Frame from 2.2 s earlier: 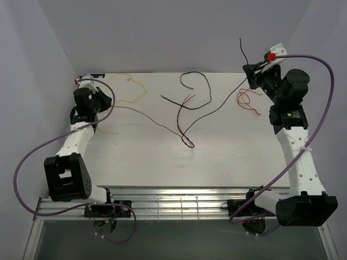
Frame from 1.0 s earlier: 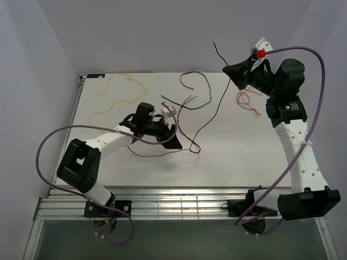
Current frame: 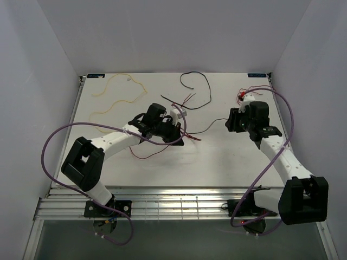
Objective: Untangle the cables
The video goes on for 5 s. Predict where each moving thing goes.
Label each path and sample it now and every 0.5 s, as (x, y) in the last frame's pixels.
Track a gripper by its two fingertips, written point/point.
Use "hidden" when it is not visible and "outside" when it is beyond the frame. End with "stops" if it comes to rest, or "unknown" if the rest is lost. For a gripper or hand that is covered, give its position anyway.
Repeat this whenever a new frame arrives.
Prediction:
thin red cable: (162, 135) (161, 136) (161, 136) (161, 136) (161, 136) (161, 136) (161, 136) (160, 136) (170, 117) (163, 111) (155, 107)
thin black cable: (202, 125) (201, 128) (201, 128) (201, 128) (201, 128) (201, 128) (199, 129) (198, 126) (214, 110) (227, 105) (240, 99)
robot's left gripper: (184, 144)/(184, 144) (180, 149)/(180, 149) (180, 150)/(180, 150) (180, 149)/(180, 149) (180, 149)/(180, 149) (180, 149)/(180, 149) (178, 149)/(178, 149) (177, 147)/(177, 147) (161, 111)/(161, 111) (139, 97)/(139, 97) (114, 95)/(114, 95)
robot's right gripper: (226, 123)/(233, 122) (212, 124)/(226, 115) (183, 135)/(193, 123) (178, 136)/(190, 125) (177, 136)/(189, 124) (176, 138)/(187, 126) (176, 137)/(182, 131) (181, 133)/(182, 132) (239, 95)/(240, 95) (277, 81)/(278, 81) (295, 77)/(296, 77)

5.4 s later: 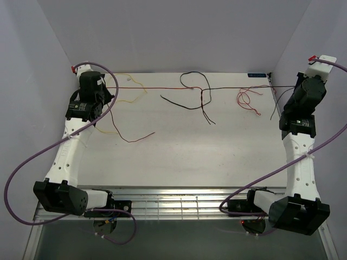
thin red cable: (147, 103) (112, 114) (114, 111) (118, 109) (121, 108) (140, 107) (162, 113) (169, 113) (170, 111) (183, 104) (238, 64)
thin black cable: (252, 95) (292, 103) (275, 91) (226, 119) (194, 154) (201, 157) (204, 157) stops
robot's left gripper: (105, 94)/(105, 94) (83, 97)/(83, 97) (99, 90)/(99, 90) (106, 78)/(106, 78) (110, 76)/(110, 76) (138, 73)/(138, 73) (174, 88)/(174, 88) (182, 90)/(182, 90) (187, 86)/(187, 86) (179, 77)/(189, 80) (160, 81)/(178, 82)
robot's right gripper: (317, 79)/(318, 79) (345, 81)/(346, 81) (297, 62)/(298, 62) (222, 80)/(222, 80) (195, 140)/(195, 139) (196, 135)/(209, 125) (187, 110)/(196, 91) (172, 117)/(175, 97) (155, 108)/(160, 91) (167, 92)/(167, 92) (231, 45)/(232, 45)

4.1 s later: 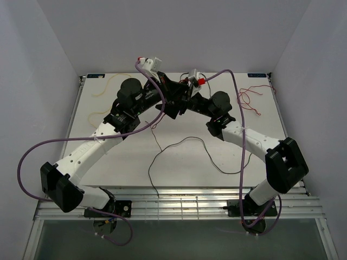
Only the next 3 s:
thin red cable: (170, 111) (187, 101) (256, 51) (271, 76) (267, 110) (252, 105) (251, 105)
robot's left gripper: (188, 85)/(188, 85) (173, 77)/(189, 80) (155, 85)/(174, 85) (141, 100)/(158, 97) (141, 101)/(158, 97) (141, 100)/(158, 97) (122, 100)/(138, 93)
robot's right gripper: (155, 106)/(159, 92) (180, 84)/(180, 84) (253, 26)/(253, 26) (261, 54)/(261, 54) (238, 82)/(253, 78) (240, 60)/(257, 60) (242, 97)/(260, 101)

